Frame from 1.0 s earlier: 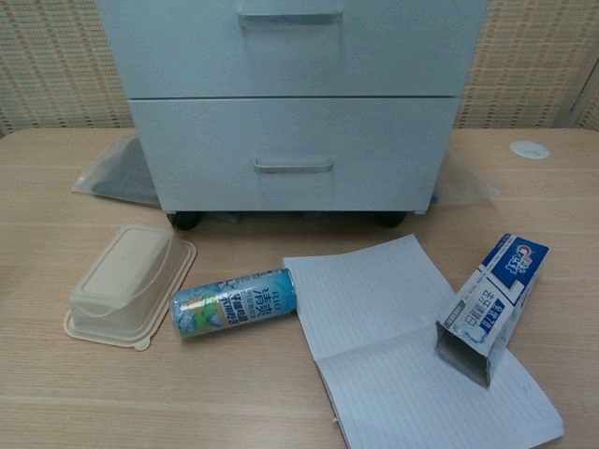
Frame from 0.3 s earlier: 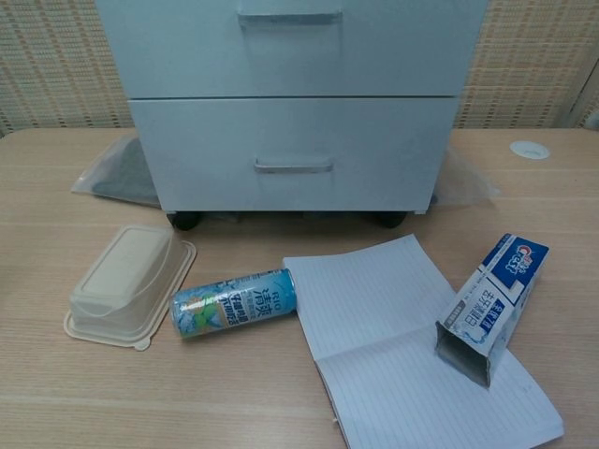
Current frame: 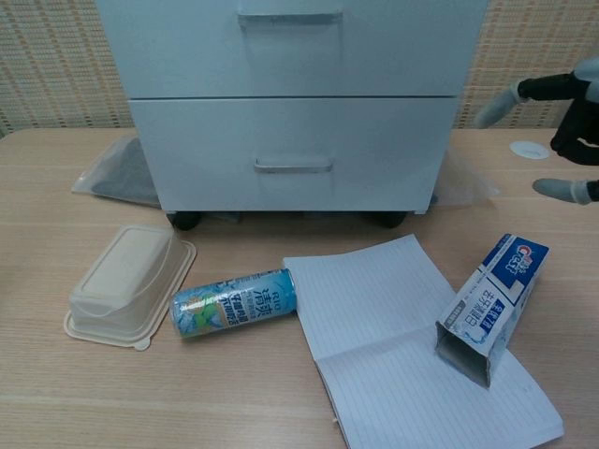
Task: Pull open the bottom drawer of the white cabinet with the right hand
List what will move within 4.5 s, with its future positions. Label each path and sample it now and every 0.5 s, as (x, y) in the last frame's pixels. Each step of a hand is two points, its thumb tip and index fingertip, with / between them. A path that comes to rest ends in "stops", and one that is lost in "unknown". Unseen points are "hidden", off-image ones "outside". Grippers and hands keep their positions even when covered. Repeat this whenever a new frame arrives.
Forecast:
white drawer with metal handle: (295, 153) (295, 153) (295, 153) (295, 157) (294, 167) (294, 180) (293, 191) (292, 207) stops
five-fingered robot hand: (534, 185)/(477, 124) (401, 193)/(354, 144) (362, 199)/(324, 160) (359, 211)/(322, 168) (363, 230)/(322, 185) (376, 259)/(324, 211) (386, 284)/(325, 232) (388, 317)/(319, 262) (399, 292)/(310, 227) outside

